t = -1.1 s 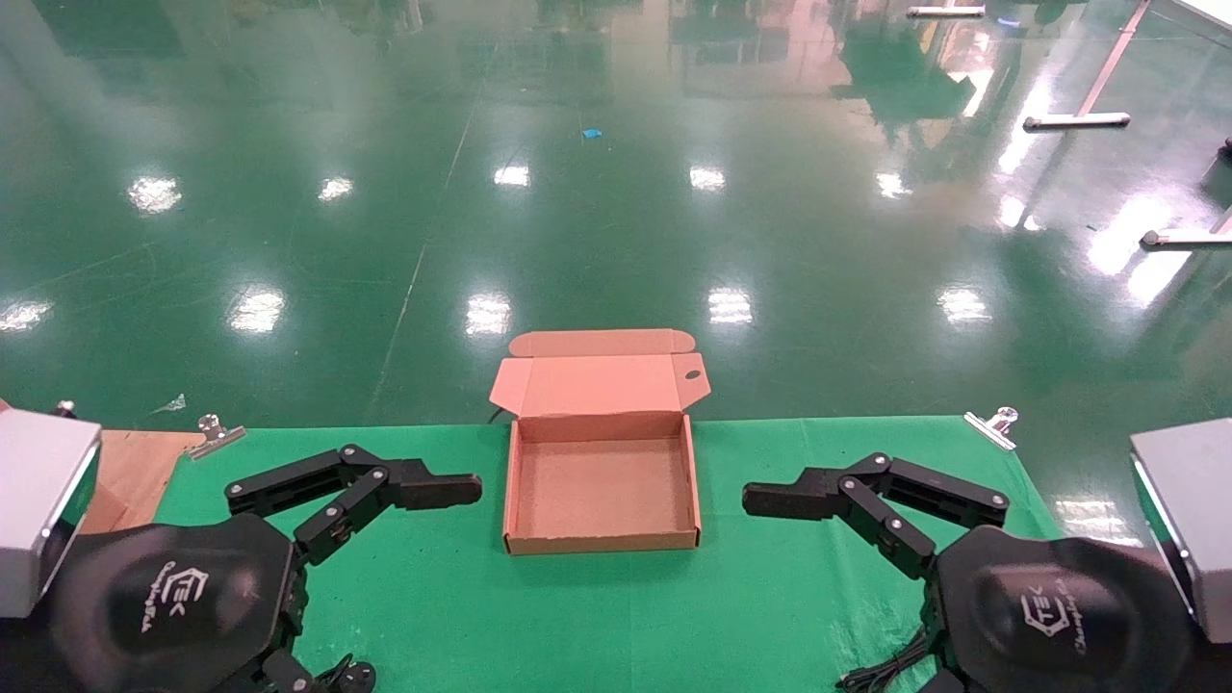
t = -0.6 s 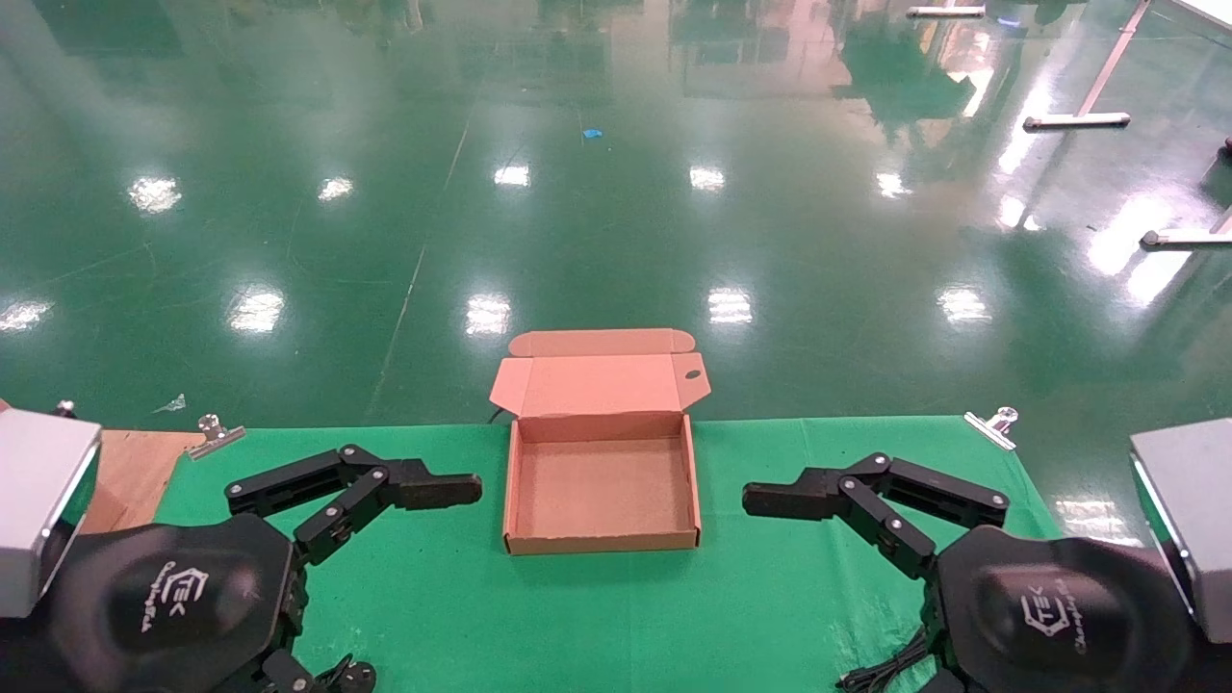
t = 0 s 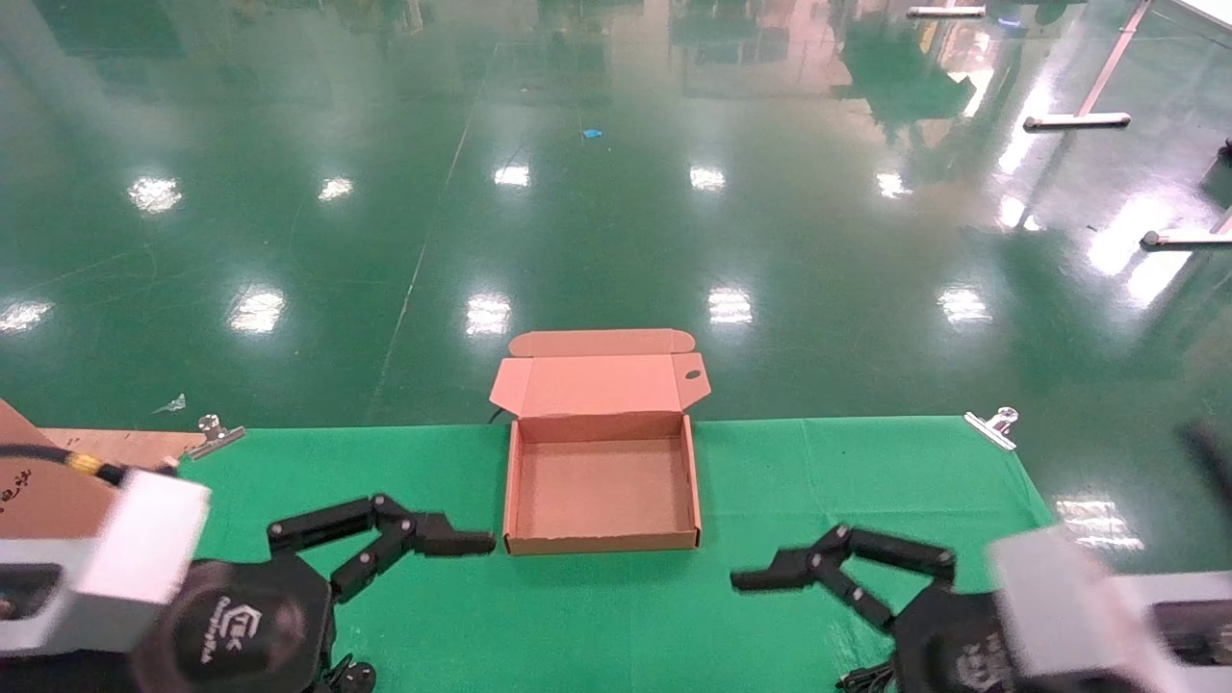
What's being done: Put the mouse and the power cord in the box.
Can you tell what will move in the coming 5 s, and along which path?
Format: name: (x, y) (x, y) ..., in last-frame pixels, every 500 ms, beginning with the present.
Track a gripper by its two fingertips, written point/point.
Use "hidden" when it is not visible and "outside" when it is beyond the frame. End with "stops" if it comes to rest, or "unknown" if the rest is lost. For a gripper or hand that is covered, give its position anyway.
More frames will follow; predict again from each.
black bundled power cord: (300, 689) (300, 689) (300, 689) (300, 689) (300, 689) (300, 689) (300, 689) (297, 687) (293, 633) (365, 428) (492, 323)
black wired mouse: (934, 676) (934, 676) (934, 676) (934, 676) (934, 676) (934, 676) (934, 676) (940, 668) (952, 602) (774, 461) (696, 351)
robot's left gripper: outside/(477, 559) outside/(382, 612) outside/(293, 643) outside/(284, 664) outside/(290, 664) outside/(278, 668) outside/(269, 675) outside (278, 647)/(284, 627) (357, 452)/(363, 434) (464, 349)/(469, 331)
robot's right gripper: outside/(757, 632) outside/(840, 681) outside/(907, 651) outside/(892, 648) outside/(873, 641) outside/(870, 643) outside/(874, 649) outside/(883, 672) (882, 620)/(877, 612) (800, 441)/(797, 435) (681, 303)/(679, 296)

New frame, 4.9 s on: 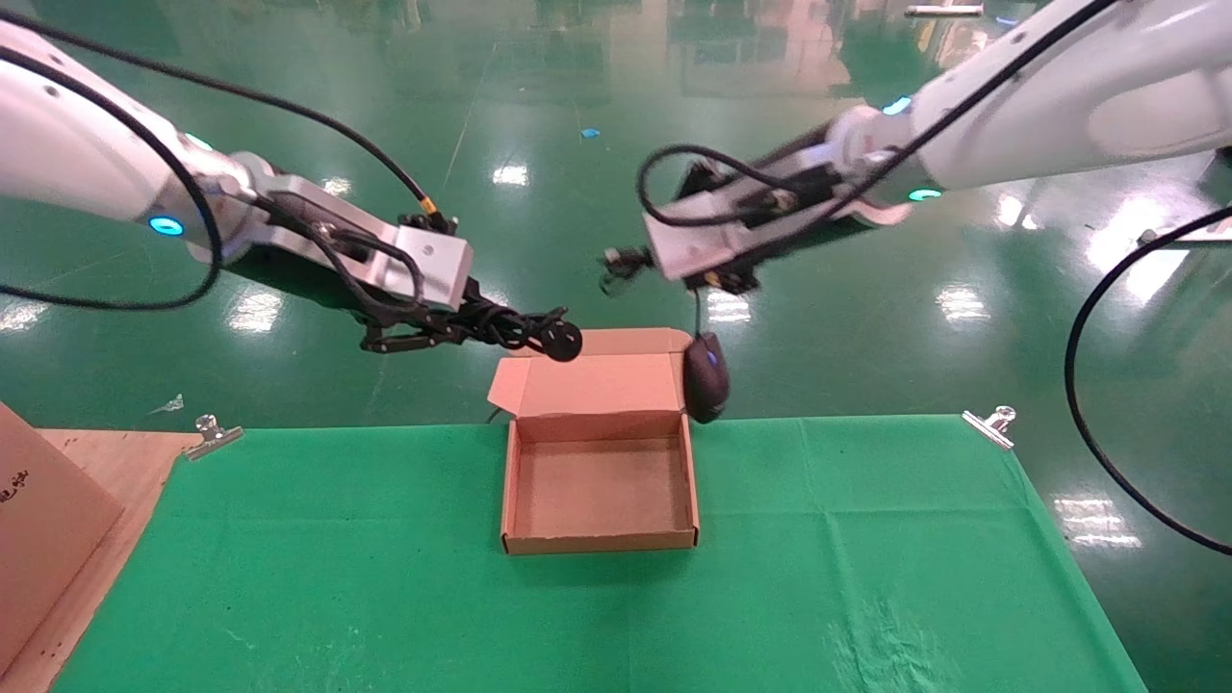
black bundled power cord: (487, 323) (526, 317) (573, 376) (583, 429) (585, 449) (586, 461) stops
black wired mouse: (697, 354) (690, 332) (694, 383) (726, 444) (678, 445) (609, 431) (589, 442) (602, 468) (615, 495) stops
robot's left gripper: (454, 353)/(459, 335) (509, 325)/(512, 308) (545, 365)/(545, 350) (557, 442)/(558, 427) (563, 449)/(563, 427) (505, 436)/(495, 395) (420, 440)/(402, 380) (411, 443)/(392, 379) (417, 444)/(397, 380) (469, 453)/(442, 388) (508, 458)/(476, 387)
robot's right gripper: (691, 313)/(689, 307) (668, 287)/(666, 281) (700, 338)/(698, 332) (718, 392)/(715, 386) (708, 397)/(705, 392) (633, 374)/(631, 369) (564, 419)/(562, 414) (597, 448)/(595, 442) (599, 457)/(594, 443) (580, 529)/(576, 480) (574, 580)/(587, 494)

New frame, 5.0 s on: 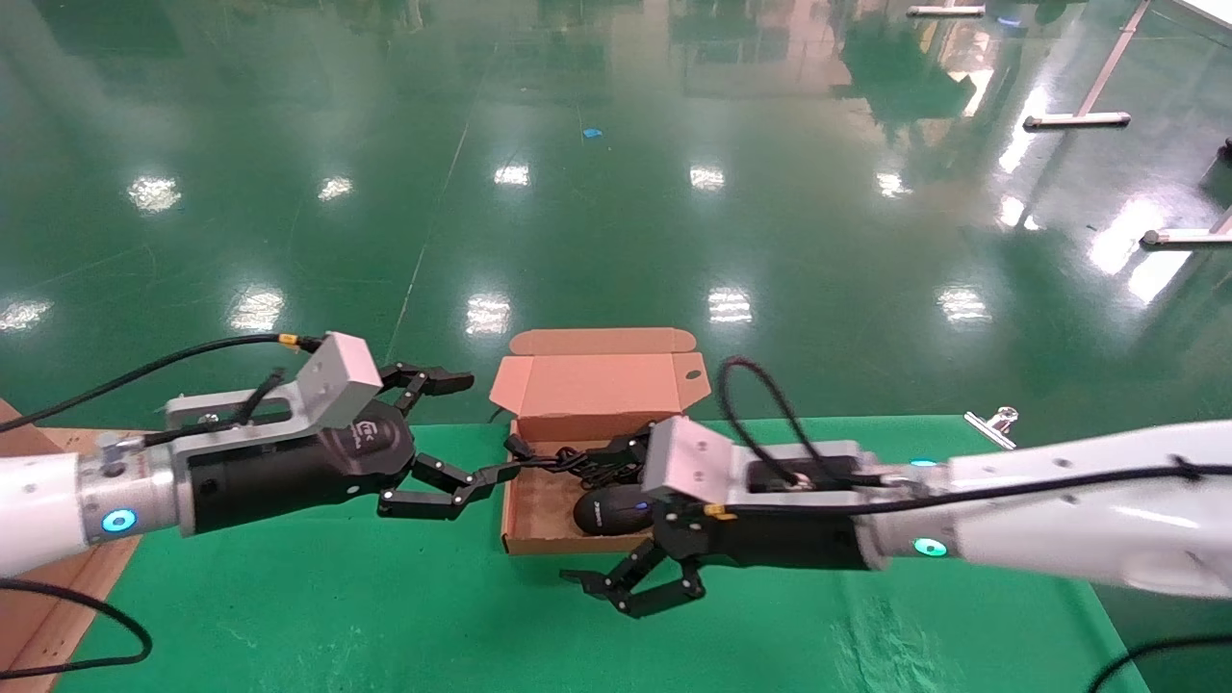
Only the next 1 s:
robot's left gripper: (508, 458)/(476, 387) (515, 488)/(486, 397) (484, 617)/(475, 468)
robot's right gripper: (574, 580)/(587, 494) (619, 607)/(639, 496) (729, 691)/(733, 531)

